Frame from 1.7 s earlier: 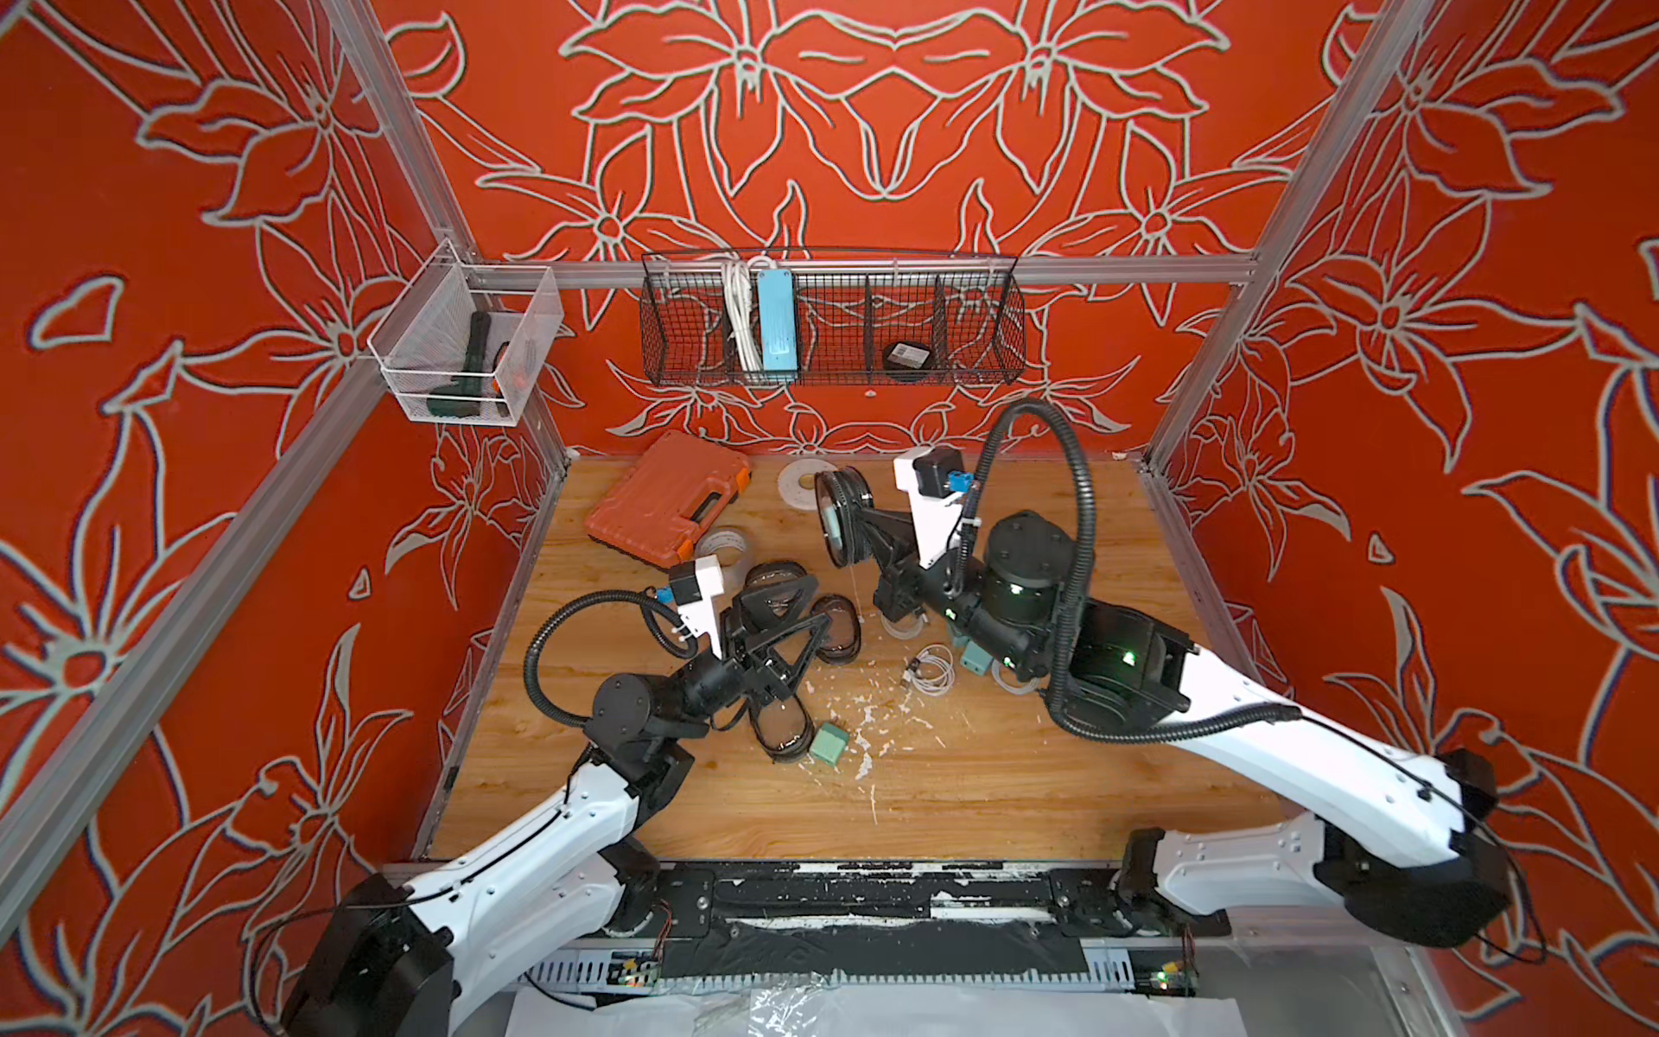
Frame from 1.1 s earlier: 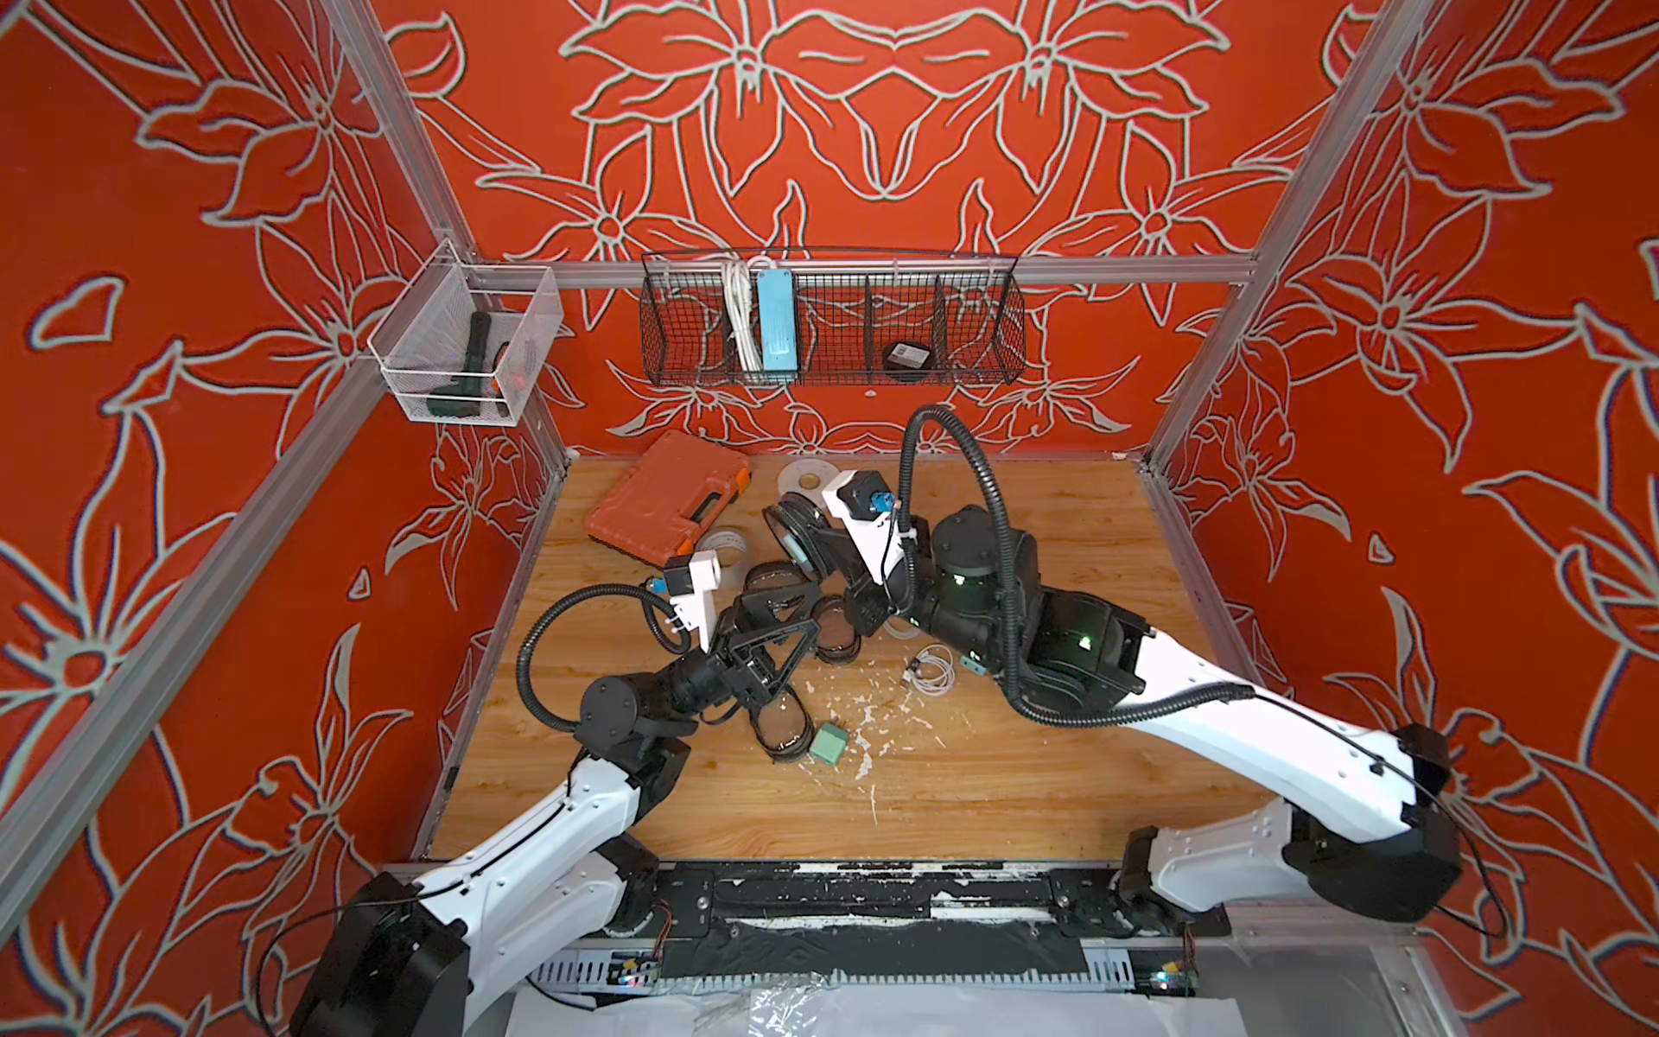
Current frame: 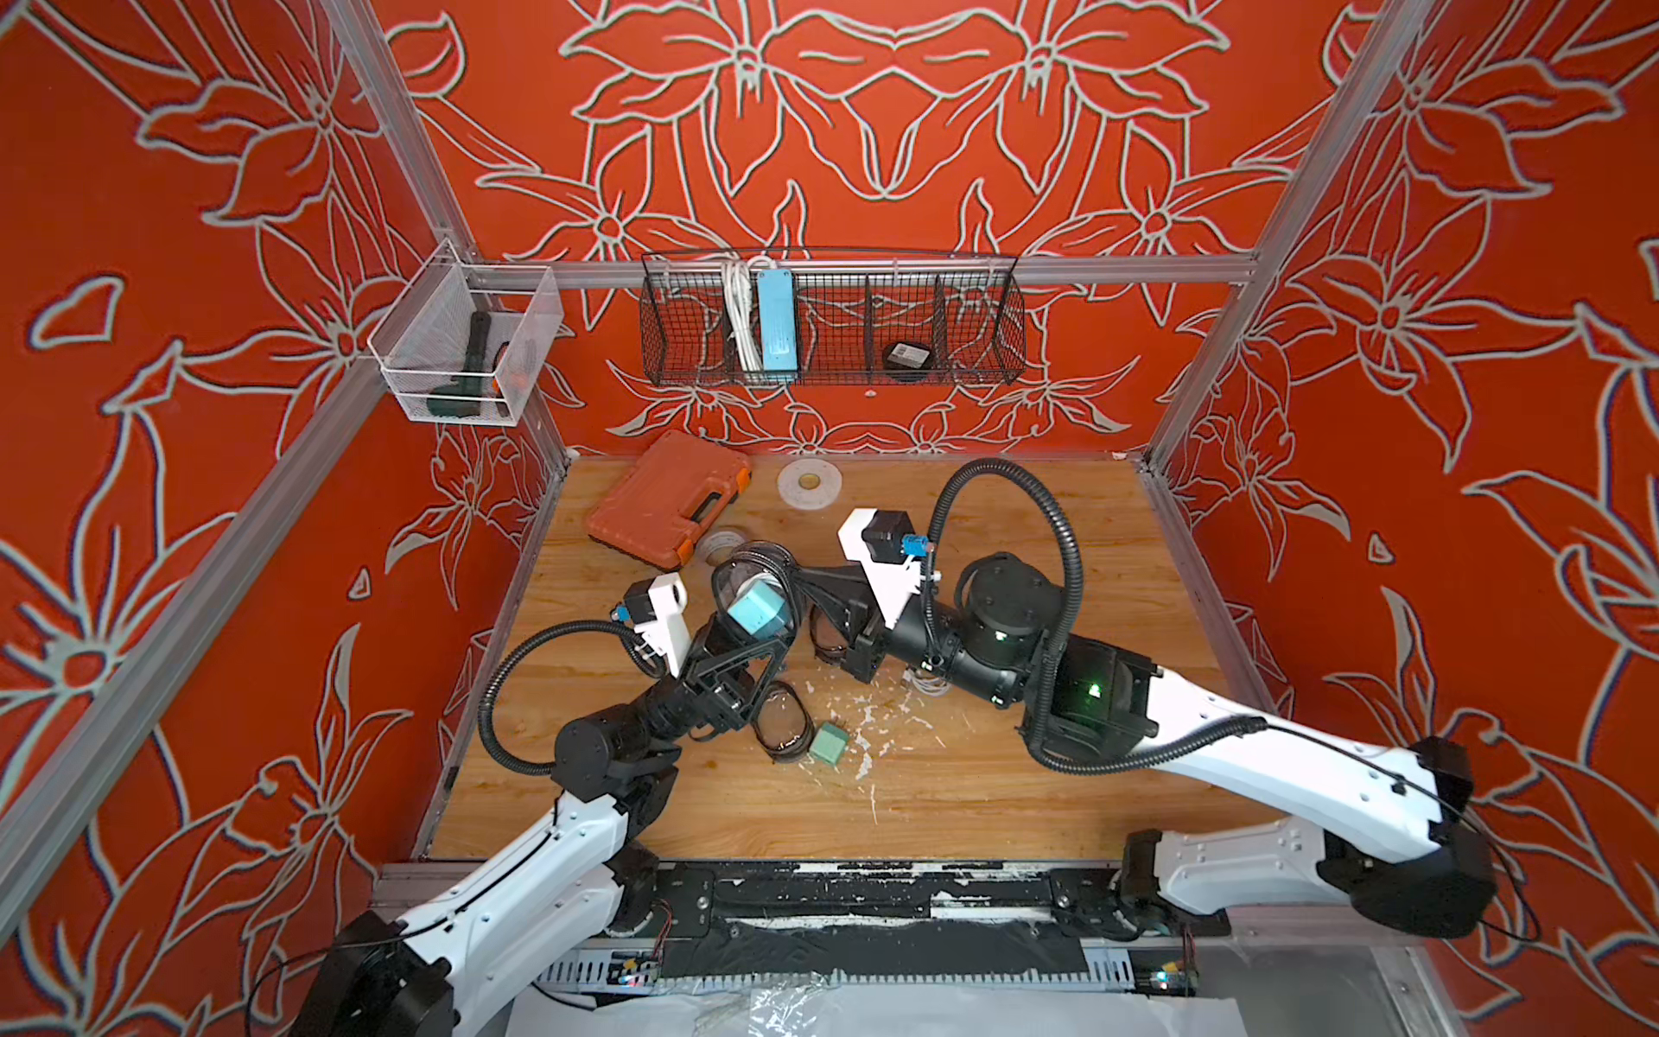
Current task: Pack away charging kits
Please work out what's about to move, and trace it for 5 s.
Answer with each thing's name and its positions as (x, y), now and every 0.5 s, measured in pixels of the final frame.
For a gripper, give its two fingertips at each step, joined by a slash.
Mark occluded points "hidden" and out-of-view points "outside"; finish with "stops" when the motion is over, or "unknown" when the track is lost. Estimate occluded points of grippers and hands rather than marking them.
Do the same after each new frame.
black zip pouch with teal charger inside: (754, 594) (776, 601) (792, 599) (830, 596) (849, 604) (868, 594) (900, 632) (900, 648) (903, 660) (910, 658) (910, 646)
left gripper: (767, 630)/(785, 640) (777, 624)/(790, 635) (790, 612)/(800, 623) (827, 612)/(835, 622) (844, 617)/(852, 627) (863, 611)/(870, 622) (891, 642)/(896, 653) (888, 658)/(894, 669) (891, 671)/(896, 681) (900, 669)/(905, 679) (900, 657)/(905, 667)
right gripper: (793, 568)/(791, 581) (813, 569)/(811, 582) (833, 563)/(831, 576) (883, 570)/(880, 580) (899, 582)/(898, 595) (922, 546)/(922, 565) (969, 526)/(963, 584) (988, 567)/(956, 607) (990, 598)/(950, 625) (963, 608)/(947, 630) (949, 610)/(943, 627)

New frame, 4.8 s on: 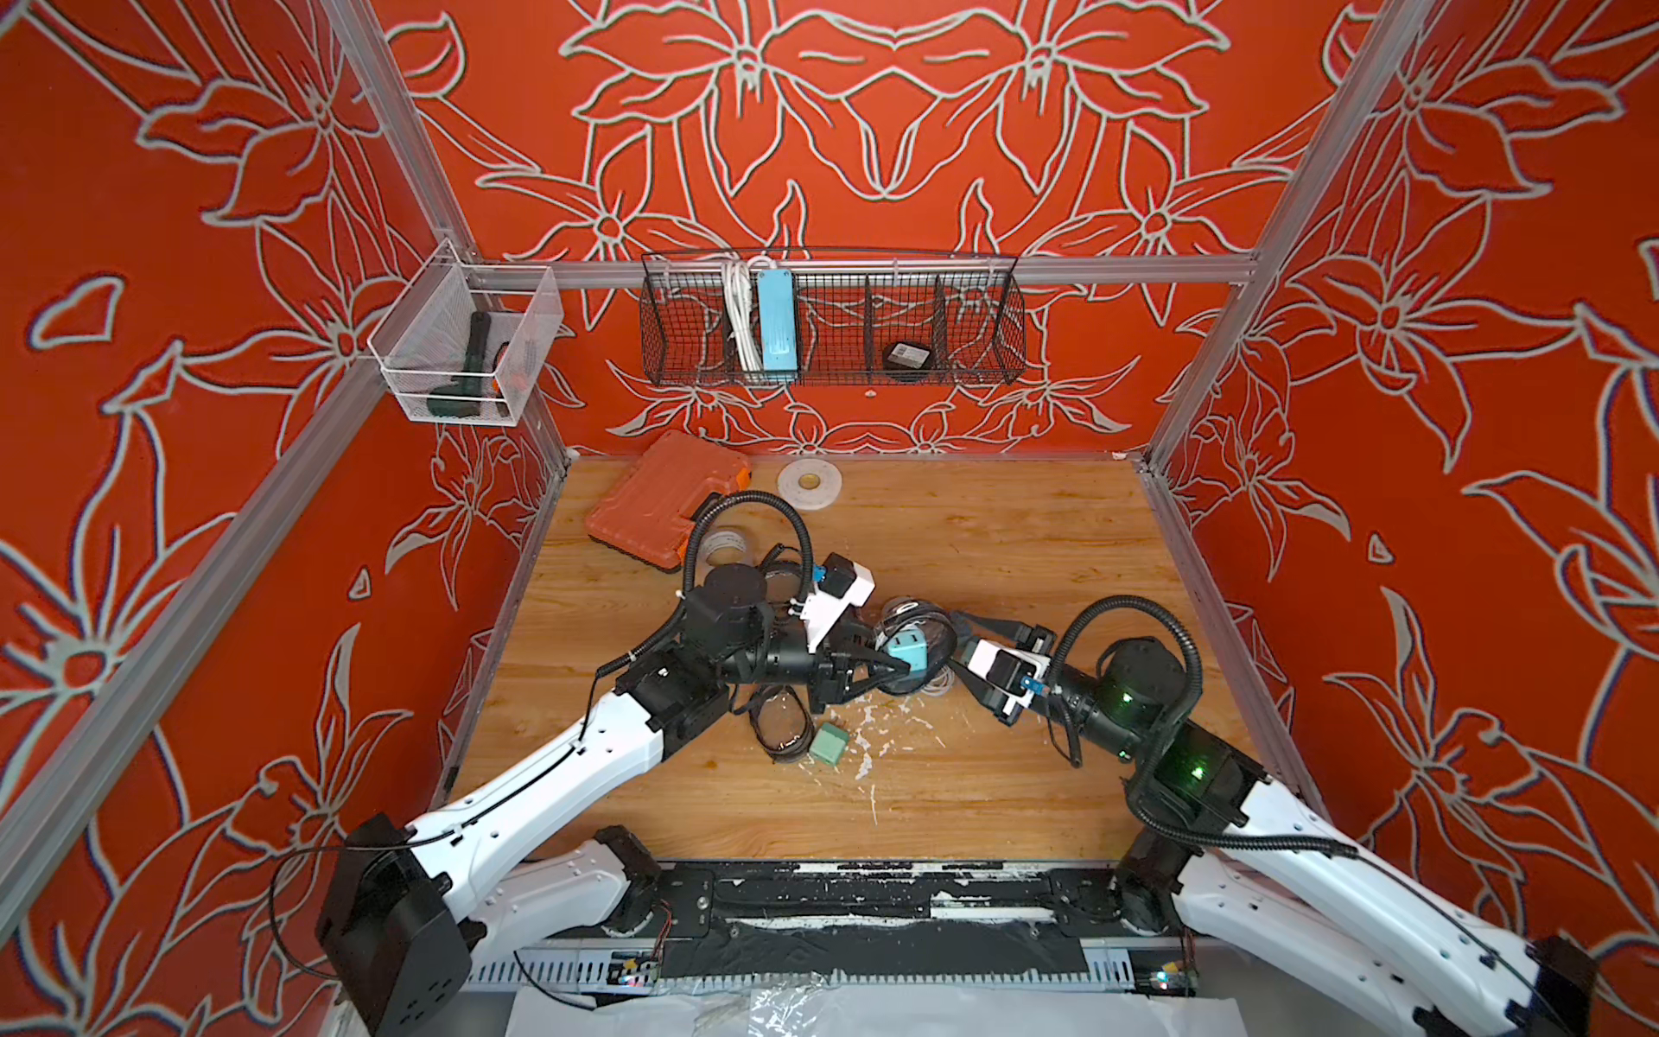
black zip pouch with teal charger inside: (910, 648) (910, 641) (910, 635) (910, 633) (912, 625) (920, 625) (903, 608) (884, 591) (864, 579) (870, 583) (877, 590)
left gripper: (900, 658)/(905, 669) (901, 653)/(906, 663) (902, 648)/(907, 658) (903, 646)/(908, 656) (906, 638)/(911, 649) (912, 640)/(918, 651) (889, 607)/(912, 649) (866, 578)/(906, 640) (845, 568)/(901, 609) (850, 571)/(897, 611) (871, 584)/(901, 618)
right gripper: (951, 612)/(943, 630) (946, 606)/(941, 621) (940, 601)/(938, 614) (938, 594)/(935, 607) (938, 576)/(933, 588) (946, 576)/(943, 588) (935, 554)/(931, 565) (922, 535)/(917, 545) (909, 529)/(904, 539) (916, 541)/(911, 552) (918, 548)/(916, 561)

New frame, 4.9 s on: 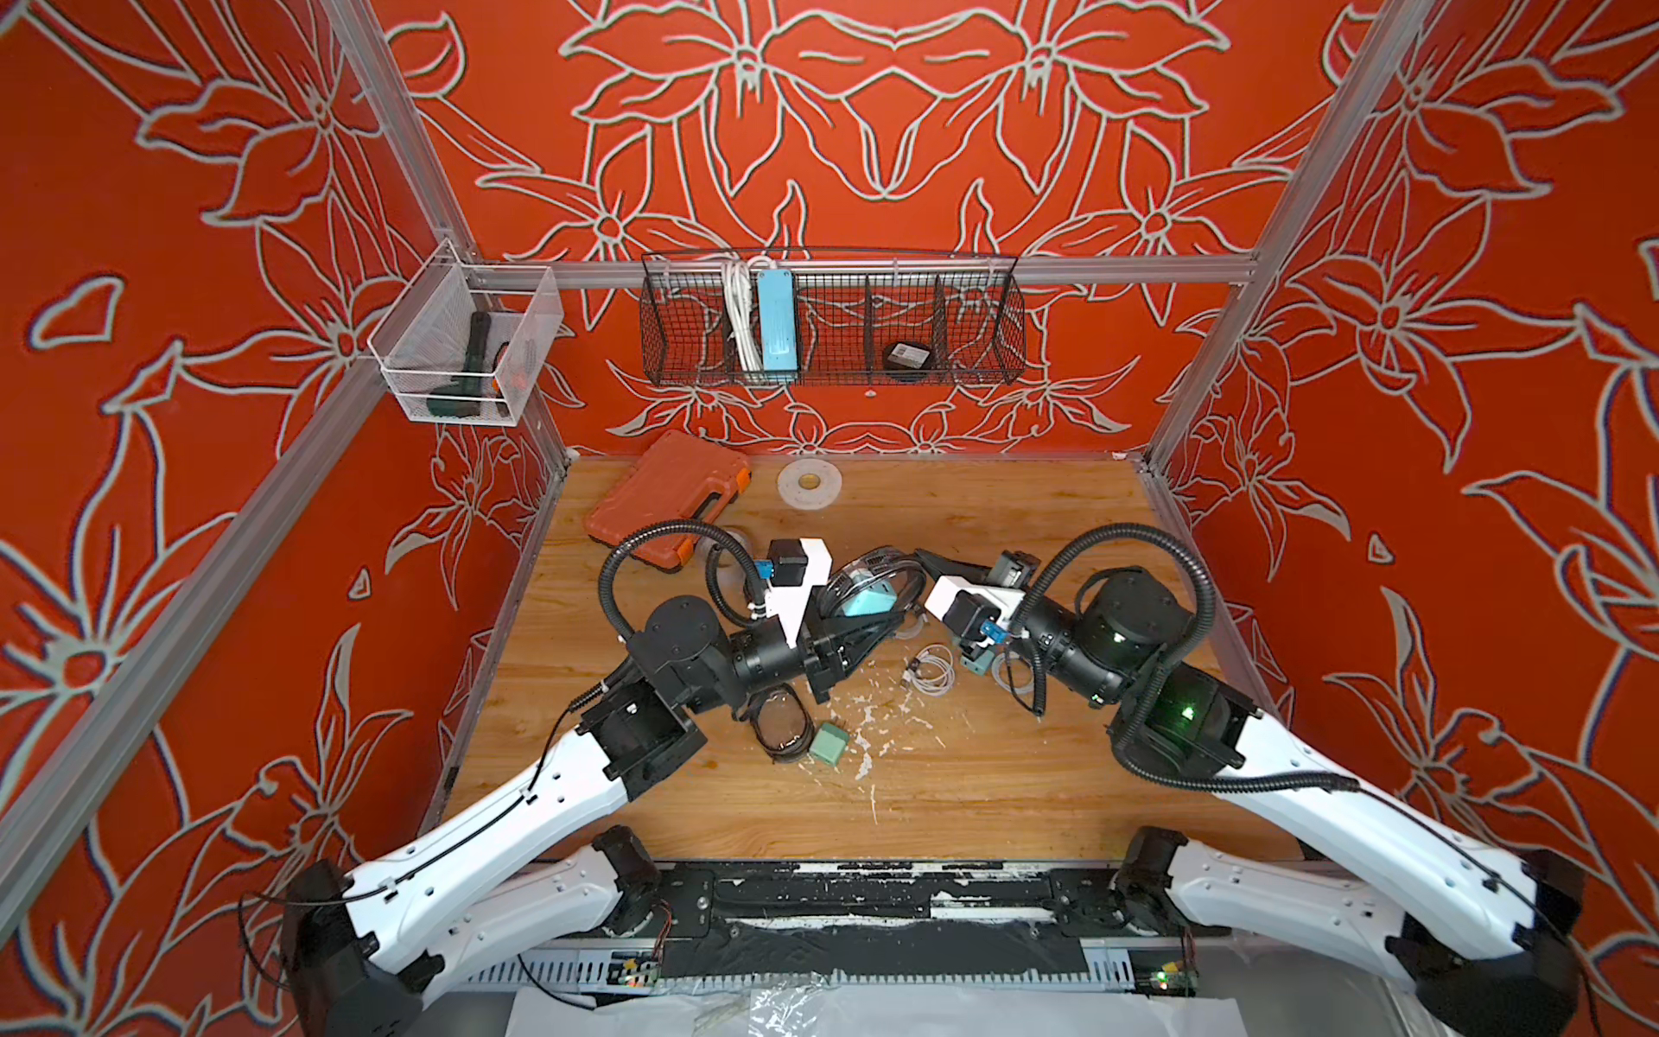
black zip pouch with teal charger inside: (876, 591) (882, 586) (888, 581) (877, 572) (783, 572) (650, 633) (648, 646) (644, 653) (643, 656) hidden (648, 651)
left gripper: (868, 583)/(900, 620) (881, 586)/(904, 614) (894, 589)/(909, 608) (888, 584)/(897, 597) (796, 578)/(802, 591) (652, 628)/(662, 641) (657, 630)/(670, 643) (629, 628)/(653, 647) (679, 618)/(704, 641) (810, 603)/(827, 623) (904, 612)/(918, 624)
right gripper: (918, 550)/(915, 563) (920, 542)/(917, 555) (922, 534)/(919, 547) (928, 513)/(918, 542) (947, 486)/(915, 566) (939, 558)/(946, 614) (941, 590)/(946, 636) (955, 605)/(958, 649) (982, 618)/(985, 662) (1001, 633)/(1004, 676) (1009, 658)/(1012, 700)

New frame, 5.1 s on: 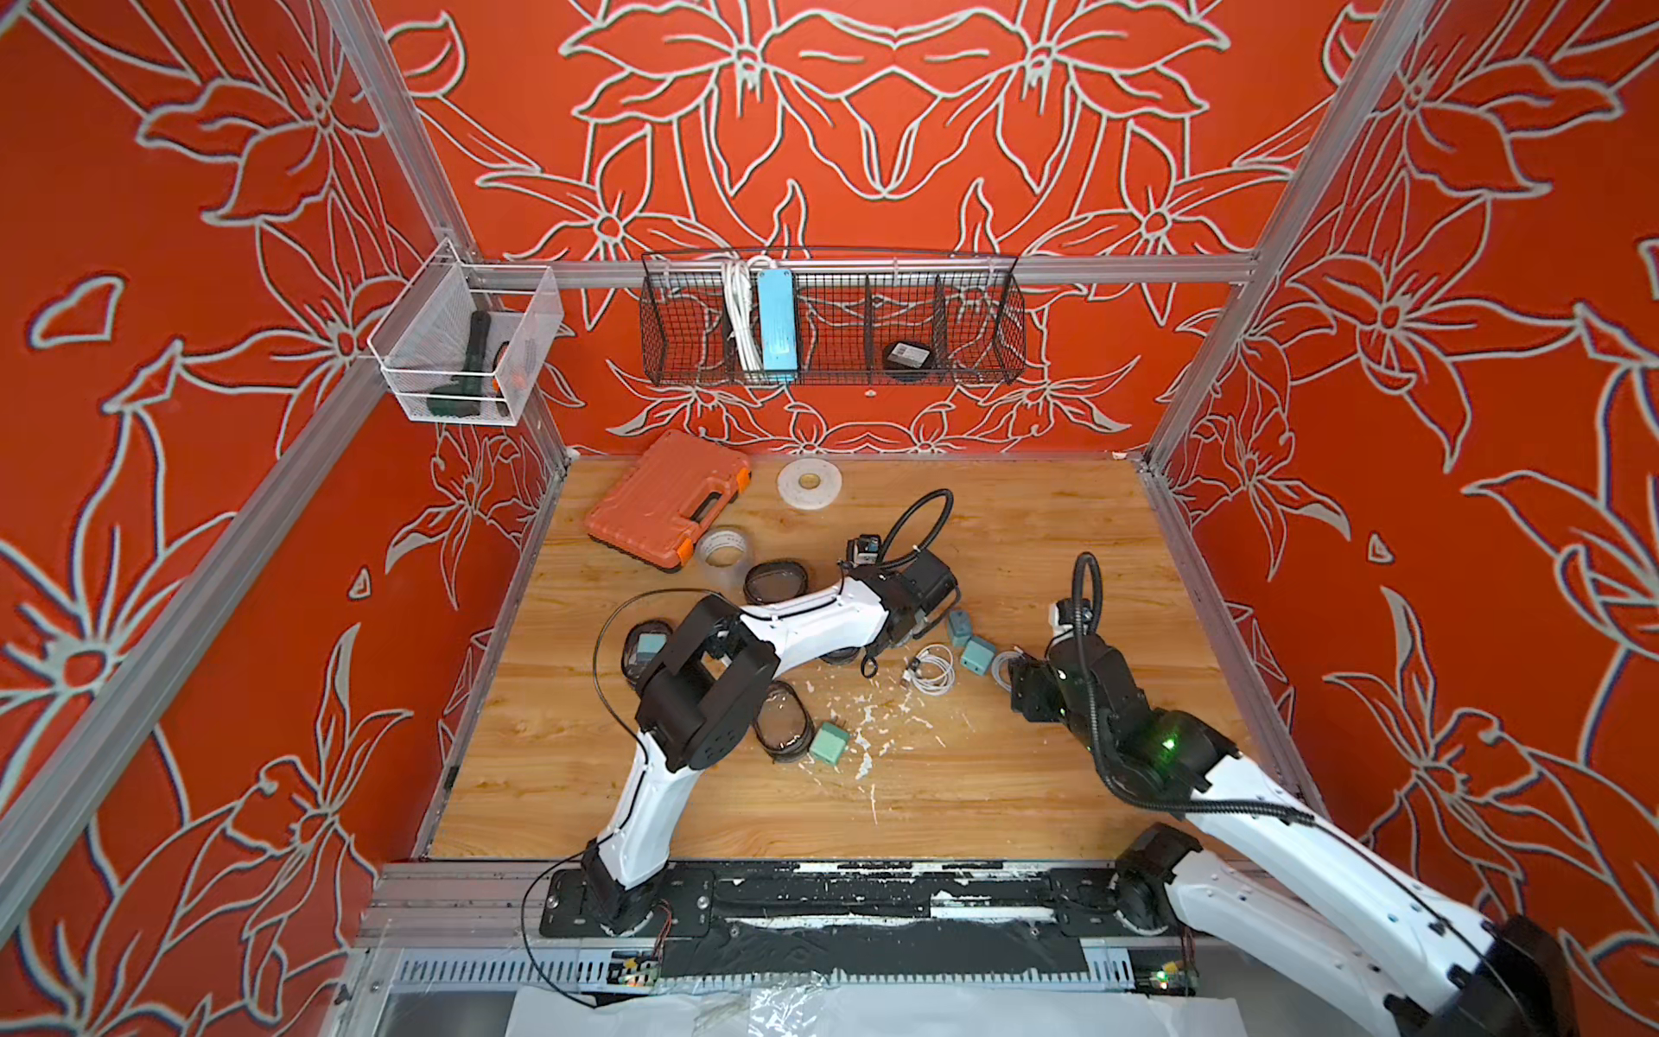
left gripper: (923, 614)/(936, 625) (922, 621)/(935, 631) (915, 625)/(928, 635) (911, 623)/(924, 634) (910, 625)/(923, 635) (906, 625)/(919, 635) (897, 628)/(913, 637) (875, 636)/(891, 642) (851, 644)/(866, 649) (838, 649)/(851, 654) (837, 649)/(849, 655)
right gripper: (1011, 664)/(1013, 705) (1014, 679)/(1021, 723) (1003, 684)/(1013, 728) (1002, 683)/(1011, 727) (1002, 682)/(1011, 726) (999, 682)/(1010, 726) (984, 680)/(991, 721) (947, 662)/(950, 699) (927, 656)/(929, 688) (920, 662)/(923, 685) (904, 661)/(907, 676)

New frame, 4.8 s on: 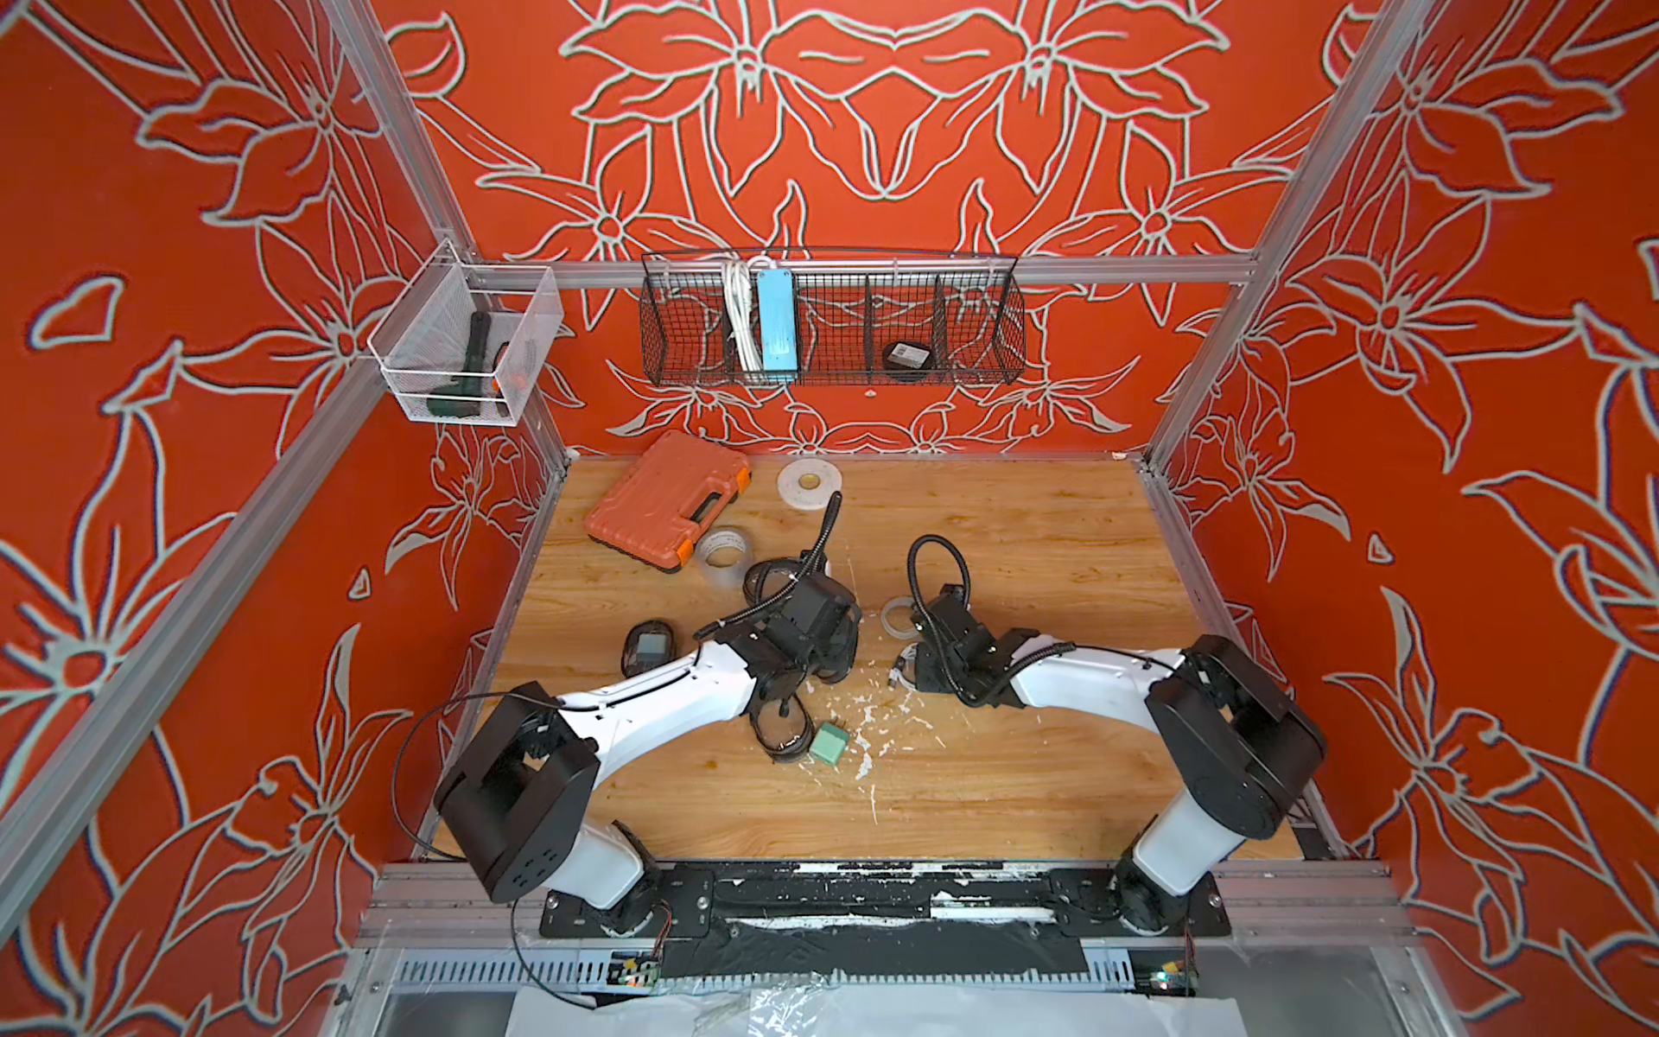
black oval zip pouch with clear window: (837, 633) (845, 643) (855, 657) stops
coiled white cable: (915, 669) (881, 653) (866, 657) stops
right gripper: (912, 664)/(915, 679) (892, 656)/(894, 671) (870, 655)/(873, 671) (866, 653)/(869, 669) (868, 651)/(871, 668) (894, 640)/(896, 670) (937, 641)/(937, 675) (946, 642)/(946, 672) (947, 645)/(947, 671) (911, 657)/(913, 681) (877, 653)/(879, 677)

